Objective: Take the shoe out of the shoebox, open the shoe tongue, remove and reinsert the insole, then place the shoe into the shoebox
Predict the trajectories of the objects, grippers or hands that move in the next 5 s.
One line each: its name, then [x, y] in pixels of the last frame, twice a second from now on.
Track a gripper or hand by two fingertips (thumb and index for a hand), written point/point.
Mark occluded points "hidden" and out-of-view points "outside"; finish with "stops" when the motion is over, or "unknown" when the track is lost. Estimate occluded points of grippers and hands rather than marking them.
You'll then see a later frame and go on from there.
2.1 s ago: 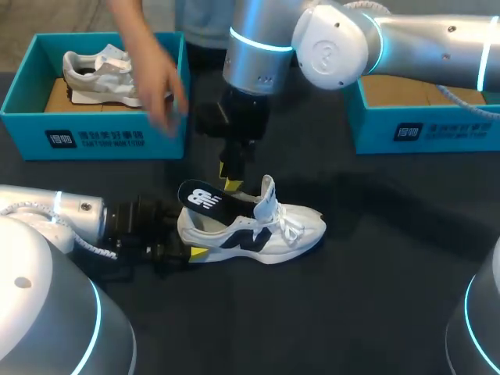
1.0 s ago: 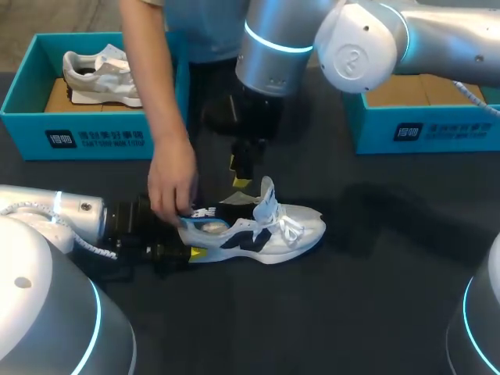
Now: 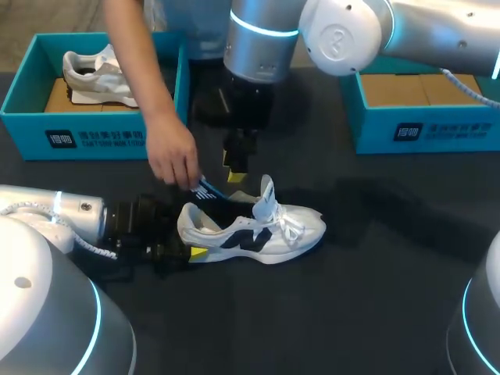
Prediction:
black insole: [234, 209] [232, 207] [232, 207] [232, 207] [232, 207] [232, 207] [232, 207] [232, 207] [231, 206] [226, 198] [218, 181]
hand on the left: [200, 177]/[195, 189] [195, 160]/[184, 178] [213, 96]/[205, 108] [232, 43]/[227, 50] [251, 32]/[246, 42] [247, 30]/[242, 41] [241, 34]/[235, 44] [236, 34]/[229, 44] [228, 36]/[222, 46] [216, 45]/[209, 57] [206, 51]/[199, 63]
hand on the right: outside outside outside outside [357, 26]/[360, 36] [350, 20]/[354, 28] [342, 23]/[349, 29] [338, 24]/[345, 30] [333, 26]/[339, 32] [320, 25]/[325, 32] [310, 23]/[316, 31]
robot's right gripper: [233, 181]/[229, 167] [232, 180]/[228, 165] [228, 184]/[227, 168] [227, 189]/[230, 172] [227, 195]/[230, 179] [223, 194]/[225, 177] [218, 198]/[219, 183] [215, 204]/[216, 190] [216, 202]/[216, 197] [213, 191]/[213, 190] [206, 169]/[206, 168]

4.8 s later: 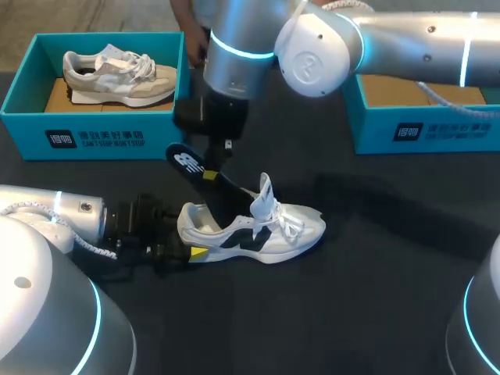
black insole: [221, 190] [213, 169] [203, 131] [203, 129] [199, 113] [196, 92] [194, 79] [200, 60] [218, 43] [232, 38] [246, 46]
robot's right gripper: [208, 178]/[208, 177] [199, 152]/[199, 151] [184, 119]/[184, 118] [184, 118]/[184, 117] [183, 107]/[184, 106] [174, 67]/[175, 67] [175, 62]/[175, 62] [186, 35]/[187, 35] [207, 19]/[208, 19] [219, 7]/[220, 7] [234, 12]/[235, 12]

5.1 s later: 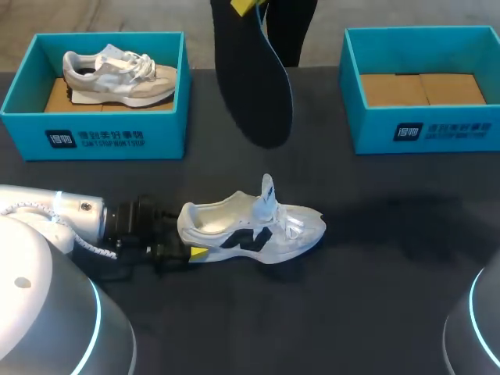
black insole: [249, 48] [268, 64] [282, 77] [291, 87] [298, 99] [299, 109] stops
robot's left gripper: [205, 221]/[206, 250] [205, 221]/[206, 250] [205, 221]/[206, 250] [205, 221]/[206, 250] [205, 221]/[206, 250] [205, 221]/[206, 250] [204, 219]/[206, 252] [195, 215]/[195, 249] [181, 207]/[179, 241] [173, 197]/[168, 229] [175, 188]/[167, 218]
robot's right gripper: [237, 11]/[238, 11] [258, 25]/[258, 25] [276, 44]/[277, 44] [275, 46]/[276, 46] [289, 58]/[289, 59] [286, 69]/[287, 69] stops

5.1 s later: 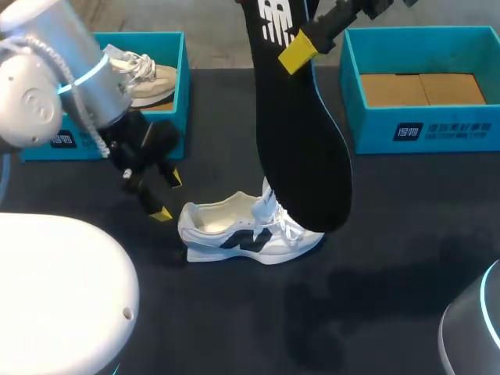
white sneaker with black logo: [251, 229] [251, 229] [251, 229] [251, 229] [251, 229] [251, 229] [251, 229] [251, 229] [247, 224] [244, 219] [245, 205]
robot's left gripper: [176, 187]/[168, 217] [182, 185]/[174, 215] [190, 184]/[182, 215] [192, 184]/[183, 214] [212, 174]/[205, 205] [237, 178]/[234, 208] [244, 190]/[244, 220] [244, 205]/[243, 216] [237, 215]/[237, 216] [238, 199]/[237, 200] [245, 187]/[244, 188]

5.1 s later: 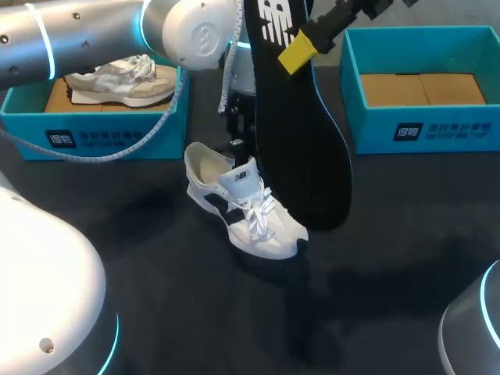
white sneaker with black logo: [245, 202] [237, 200] [240, 198] [250, 204] [257, 215] [259, 220] [259, 224] stops
black insole: [299, 108] [299, 108] [299, 108] [299, 108] [299, 108] [299, 108] [299, 108] [299, 108] [299, 108] [300, 104] [325, 83]
robot's left gripper: [245, 187]/[243, 187] [238, 188]/[237, 188] [243, 181]/[242, 181] [261, 188]/[260, 188] [267, 204]/[265, 204] [269, 212]/[265, 212] [288, 203]/[256, 198] [301, 174]/[260, 174] [293, 161]/[250, 165] [295, 160]/[251, 167] [302, 128]/[261, 147]
robot's right gripper: [285, 69]/[286, 69] [286, 69]/[286, 69] [286, 69]/[286, 69] [285, 69]/[286, 69] [286, 69]/[286, 69] [286, 69]/[286, 69] [286, 69]/[286, 69] [286, 69]/[286, 69] [286, 69]/[286, 69] [285, 69]/[286, 69] [316, 33]/[317, 33]

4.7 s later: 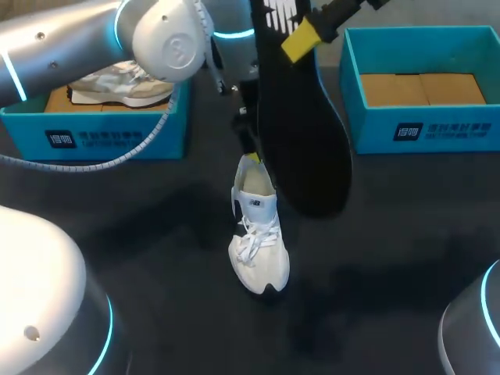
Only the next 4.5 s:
black insole: [301, 96] [341, 74] [361, 67] [369, 69] [376, 70] [364, 86] [346, 99] [324, 97] [328, 99] [332, 101]
robot's left gripper: [303, 148]/[261, 160] [295, 117]/[256, 140] [286, 80]/[253, 114] [276, 72]/[254, 112] [268, 69]/[257, 111] [260, 68]/[260, 111] [268, 65]/[270, 108] [299, 53]/[298, 98] [310, 53]/[306, 98] [281, 68]/[279, 112]
robot's right gripper: [289, 56]/[289, 56] [334, 22]/[335, 23] [357, 6]/[357, 7] [366, 9]/[366, 10] [368, 27]/[368, 28] [356, 46]/[356, 47] [337, 62]/[337, 63] [317, 60]/[317, 61] [324, 59]/[325, 60] [324, 63]/[324, 64]

